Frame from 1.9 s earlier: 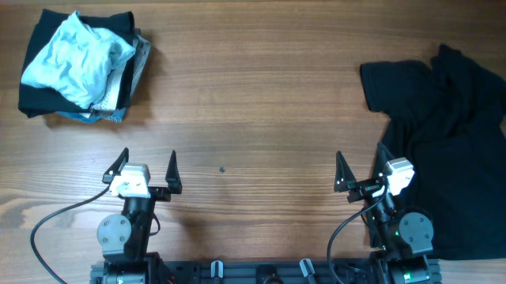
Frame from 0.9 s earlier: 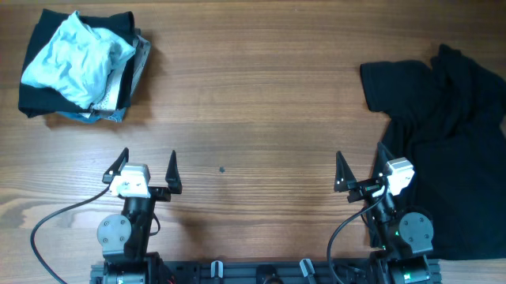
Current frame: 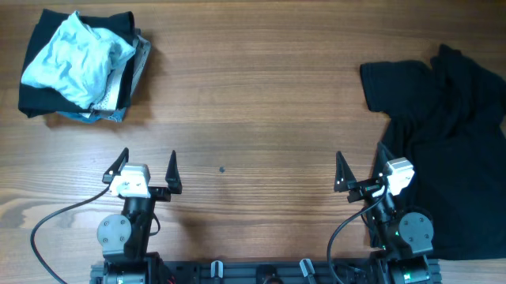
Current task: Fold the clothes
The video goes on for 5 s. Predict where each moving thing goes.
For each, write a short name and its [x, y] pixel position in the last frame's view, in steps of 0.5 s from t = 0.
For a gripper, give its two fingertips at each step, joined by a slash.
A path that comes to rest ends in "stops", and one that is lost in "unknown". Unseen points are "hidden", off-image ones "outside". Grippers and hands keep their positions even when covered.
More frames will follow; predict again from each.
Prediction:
black T-shirt: [444, 154] [444, 154] [444, 154] [444, 154] [444, 154] [444, 154] [421, 148] [376, 138] [350, 138] [325, 138] [287, 138]
robot's left gripper: [129, 149]/[172, 152] [129, 149]/[172, 152] [131, 148]/[174, 152] [138, 139]/[181, 148] [143, 114]/[181, 111] [153, 112]/[188, 111] [153, 112]/[188, 111] [153, 111]/[188, 110] [192, 112]/[199, 113] [223, 118]/[223, 118] [163, 123]/[166, 122]
robot's right gripper: [338, 152]/[378, 144] [339, 152]/[380, 144] [348, 147]/[391, 142] [346, 143]/[389, 137] [322, 104]/[361, 101] [353, 75]/[383, 83] [360, 90]/[360, 90] [205, 148]/[229, 138] [320, 91]/[350, 103] [345, 106]/[375, 121] [362, 132]/[364, 133]

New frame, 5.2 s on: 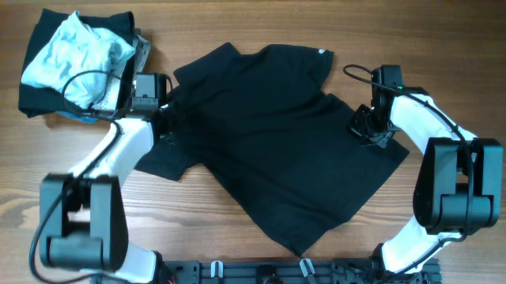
black T-shirt: [271, 138] [311, 120] [311, 120] [311, 121] [311, 123] [330, 128] [301, 128] [289, 129] [289, 128] [293, 127] [294, 127]
robot's left gripper: [167, 120]/[178, 116] [180, 112]/[205, 108] [193, 127]/[206, 126] [194, 155]/[194, 155] [177, 157]/[184, 154] [219, 107]/[231, 109] [185, 125]/[186, 125] [171, 129]/[186, 124] [166, 139]/[174, 136] [164, 143]/[182, 137] [182, 138]/[199, 135]
robot's right gripper: [361, 135]/[362, 135] [416, 81]/[421, 86] [364, 137]/[371, 143] [359, 151]/[370, 161] [396, 163]/[396, 163] [430, 149]/[437, 161] [401, 134]/[413, 148] [383, 162]/[399, 181] [372, 165]/[379, 173] [405, 141]/[409, 147] [389, 132]/[405, 156]

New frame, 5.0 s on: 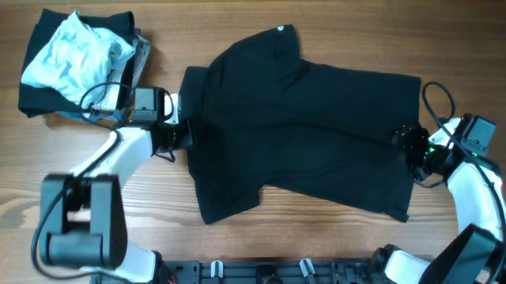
black T-shirt: [294, 127] [278, 129] [266, 130] [266, 131] [266, 132] [264, 134] [262, 135] [264, 135] [266, 135] [312, 130] [312, 130]
robot's left gripper: [182, 138]/[199, 135] [168, 136]/[168, 135] [152, 140]/[161, 135] [148, 145]/[166, 138] [156, 184]/[173, 172] [148, 182]/[148, 182] [134, 180]/[147, 170] [149, 139]/[171, 132] [160, 130]/[183, 125] [164, 138]/[188, 132] [192, 163]/[210, 160]
robot's right gripper: [389, 132]/[405, 156] [382, 153]/[400, 175] [364, 159]/[379, 172] [367, 162]/[388, 184] [373, 151]/[395, 174] [370, 172]/[389, 194] [379, 149]/[396, 168] [384, 102]/[405, 117] [396, 105]/[396, 105] [448, 80]/[467, 99] [403, 130]/[423, 154]

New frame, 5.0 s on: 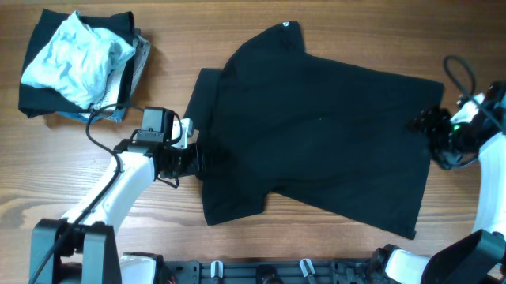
black T-shirt: [312, 130] [312, 130] [312, 130] [309, 130] [285, 128] [258, 124] [261, 122] stops
robot's left gripper: [193, 165]/[210, 162] [194, 170]/[211, 167] [205, 162]/[212, 160] [216, 92]/[218, 92] [157, 96]/[161, 94] [158, 93]/[176, 87] [157, 113]/[179, 107] [161, 183]/[182, 175] [166, 187]/[188, 178] [165, 188]/[189, 177] [164, 185]/[190, 173]
robot's right gripper: [406, 126]/[426, 151] [381, 176]/[400, 202] [383, 172]/[402, 196] [382, 150]/[400, 171] [384, 151]/[402, 171] [368, 136]/[379, 143] [391, 97]/[398, 103] [373, 153]/[390, 170] [359, 175]/[371, 188] [366, 169]/[385, 186] [366, 184]/[379, 202]

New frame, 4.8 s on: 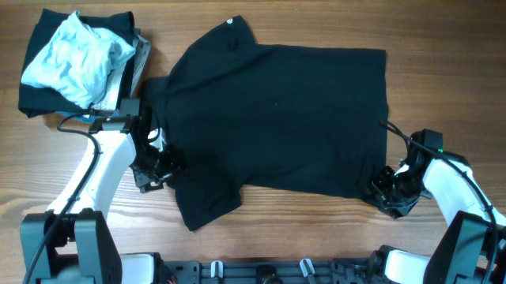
black T-shirt: [264, 120] [264, 120] [266, 113] [268, 107] [271, 95] [270, 94] [267, 97] [264, 102] [262, 107] stops
robot's left gripper: [165, 185]/[190, 174] [164, 186]/[190, 175] [173, 201]/[186, 192] [171, 160]/[171, 160] [173, 118]/[173, 118] [172, 105]/[178, 103] [167, 139]/[190, 132] [169, 145]/[169, 145] [157, 168]/[173, 161] [151, 153]/[170, 145] [151, 151]/[171, 142]
robot's right gripper: [367, 191]/[381, 206] [378, 191]/[379, 192] [380, 179]/[381, 179] [395, 168]/[396, 168] [399, 140]/[399, 140] [396, 118]/[401, 125] [379, 146]/[397, 161] [372, 144]/[383, 154] [374, 163]/[388, 174] [376, 147]/[385, 154] [374, 133]/[375, 133]

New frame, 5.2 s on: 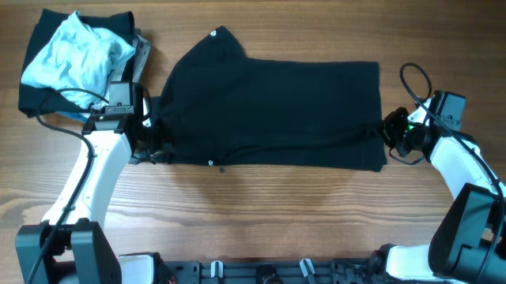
robot's left gripper: [150, 150]/[171, 141] [175, 146]/[197, 142] [210, 152]/[223, 153] [220, 132]/[220, 132] [209, 115]/[222, 117] [173, 144]/[188, 140] [186, 141]/[186, 141] [169, 96]/[185, 90] [205, 122]/[205, 122] [204, 94]/[204, 94] [203, 117]/[203, 117]
robot's right gripper: [379, 124]/[379, 124] [379, 114]/[392, 127] [376, 118]/[390, 131] [376, 117]/[390, 131] [377, 118]/[391, 131] [376, 119]/[390, 133] [376, 119]/[390, 133] [379, 119]/[394, 134] [379, 119]/[394, 134] stops

